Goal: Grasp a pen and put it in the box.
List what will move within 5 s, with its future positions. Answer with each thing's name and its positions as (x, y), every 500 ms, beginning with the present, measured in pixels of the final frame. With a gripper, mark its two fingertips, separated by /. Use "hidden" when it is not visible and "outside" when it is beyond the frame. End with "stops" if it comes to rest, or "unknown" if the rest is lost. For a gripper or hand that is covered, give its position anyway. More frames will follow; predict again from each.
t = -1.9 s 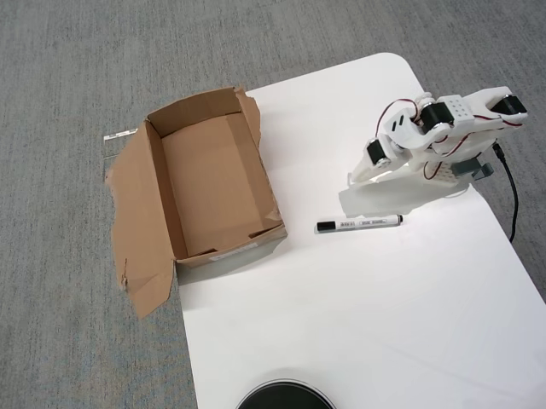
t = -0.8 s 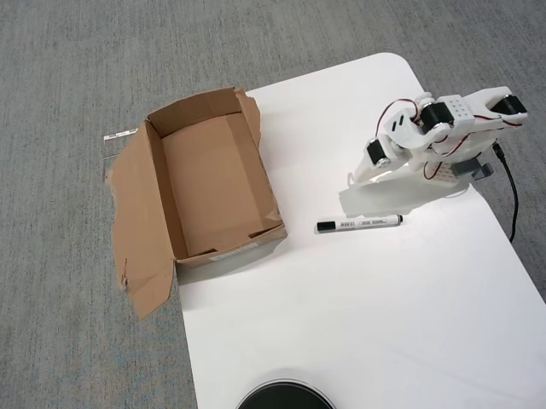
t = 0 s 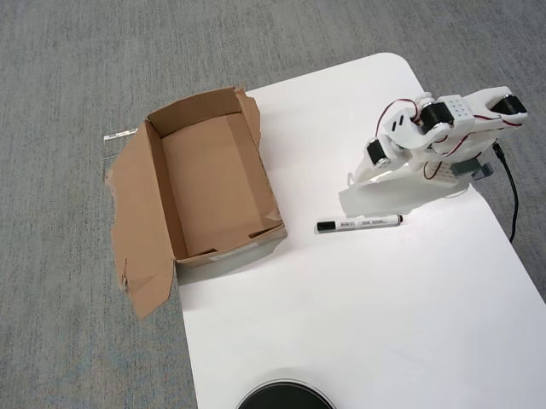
gripper: (354, 180)/(354, 180) (354, 180)/(354, 180) (354, 180)/(354, 180) (354, 180)/(354, 180) (351, 174)/(351, 174) (349, 155)/(347, 154) (352, 141)/(350, 138) (347, 163)/(344, 161) (359, 200)/(356, 202) (364, 209)/(361, 213) (369, 208)/(366, 211)

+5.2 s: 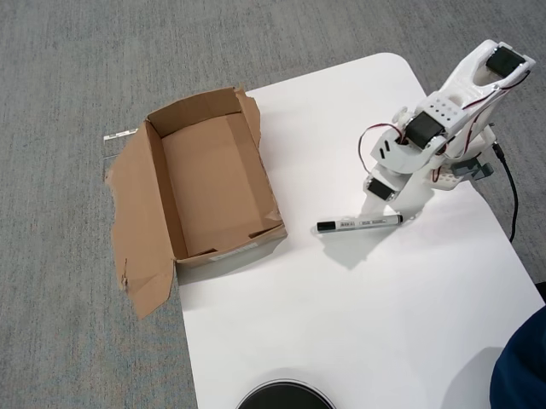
white marker with black cap: (359, 223) (359, 223) (360, 224) (360, 228) (361, 235) (362, 241) (363, 239) (362, 237) stops
gripper: (365, 210)/(362, 214) (362, 218)/(359, 222) (361, 220)/(355, 228) (357, 223)/(351, 237) (369, 227)/(366, 245) (371, 228)/(369, 246) (371, 227)/(368, 245) (379, 233)/(380, 252) stops

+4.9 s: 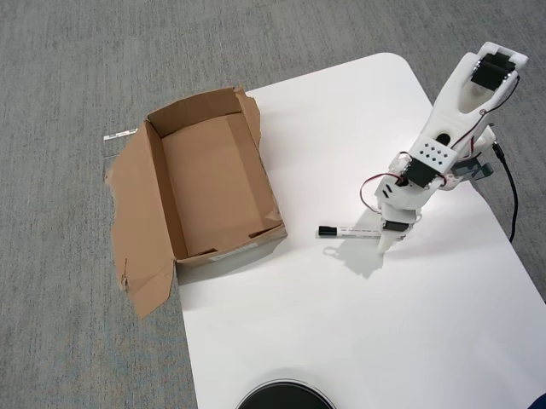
white marker with black cap: (362, 233) (362, 233) (362, 233) (361, 220) (358, 220) (350, 221) (329, 213) (321, 200) (309, 174) (303, 163) (291, 158)
gripper: (380, 232)/(380, 251) (384, 222)/(383, 241) (384, 222)/(383, 241) (384, 222)/(384, 226) (384, 221)/(383, 225) (373, 222)/(372, 226) (351, 212)/(350, 215) (341, 200)/(340, 203) (327, 176)/(325, 177) (327, 169)/(325, 170) (317, 162)/(316, 163)

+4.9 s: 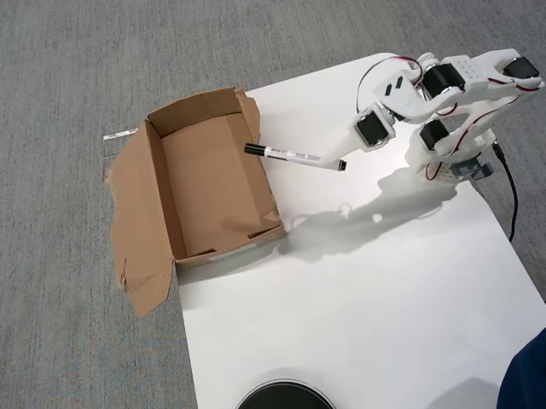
white marker with black cap: (295, 157) (276, 162) (252, 171) (225, 180) (218, 178) (229, 189) (229, 189) (230, 205) stops
gripper: (320, 164)/(318, 165) (307, 169)/(306, 169) (281, 177)/(279, 178) (250, 190)/(248, 191) (237, 186)/(234, 187) (244, 194)/(241, 196) (245, 195)/(242, 196) (245, 195)/(236, 199) (236, 185)/(227, 189) (226, 137)/(220, 137) (257, 93)/(257, 87)

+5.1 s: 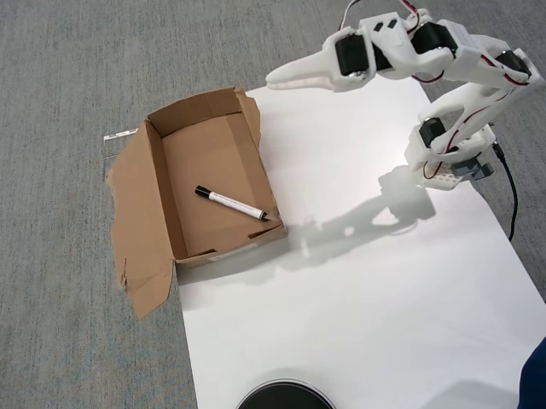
gripper: (271, 88)/(272, 81) (320, 82)/(326, 70) (351, 82)/(361, 70) (344, 96)/(351, 86) (332, 120)/(337, 112) (322, 145)/(322, 140) (320, 161)/(317, 158) (326, 170)/(321, 166) (337, 176)/(330, 174) (340, 177)/(333, 175) (345, 178)/(338, 177)

